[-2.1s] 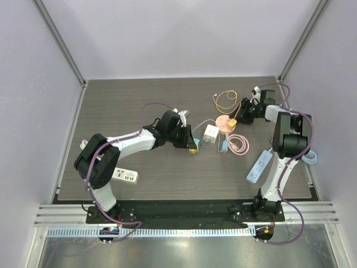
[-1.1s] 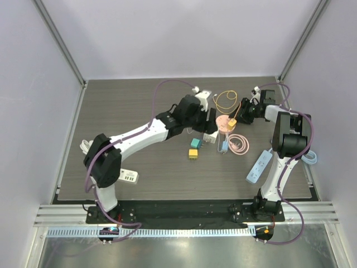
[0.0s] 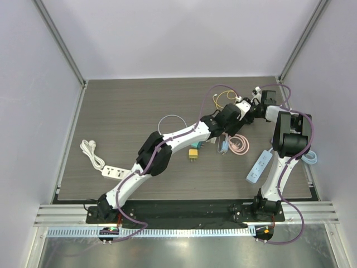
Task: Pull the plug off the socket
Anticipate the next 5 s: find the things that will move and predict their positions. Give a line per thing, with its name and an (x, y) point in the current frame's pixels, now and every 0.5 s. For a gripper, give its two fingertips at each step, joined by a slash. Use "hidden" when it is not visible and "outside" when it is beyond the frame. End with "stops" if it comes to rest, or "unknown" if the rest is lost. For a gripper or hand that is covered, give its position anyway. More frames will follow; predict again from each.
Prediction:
robot's left gripper: (226, 121)/(236, 129) (230, 123)/(234, 126) (227, 119)/(232, 122) (230, 119)/(234, 122) (232, 120)/(236, 123) (231, 119)/(236, 122) (228, 119)/(232, 120) (227, 118)/(232, 120) (228, 118)/(232, 120) (227, 116)/(231, 118) (231, 103)/(236, 105)

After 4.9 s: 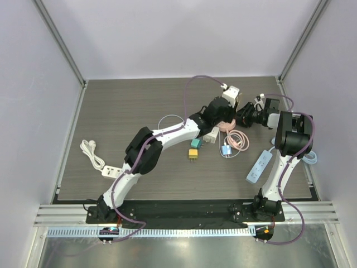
yellow charger plug with cable: hidden (224, 81) (200, 85) (170, 103) (171, 141) (171, 156) stops
round pink socket: (226, 122) (225, 122) (225, 122) (225, 122) (225, 122) (226, 121) (227, 119) (233, 109) (240, 98) (243, 93) (243, 93)
robot's left gripper: (230, 109)/(235, 111) (225, 87)/(231, 88) (191, 71)/(198, 72) (168, 118)/(174, 119) (169, 145)/(175, 146) (163, 151)/(177, 152) (157, 151)/(171, 151) (156, 152)/(170, 154) (158, 149)/(173, 152) (158, 152)/(174, 153) (152, 170)/(166, 169)
robot's right gripper: (230, 118)/(232, 121) (230, 118)/(232, 121) (230, 118)/(233, 121) (230, 118)/(233, 121) (231, 118)/(233, 121) (231, 117)/(233, 121) (233, 115)/(235, 118) (241, 99)/(243, 103) (250, 89)/(252, 93) (247, 90)/(257, 100) (230, 96)/(246, 103)

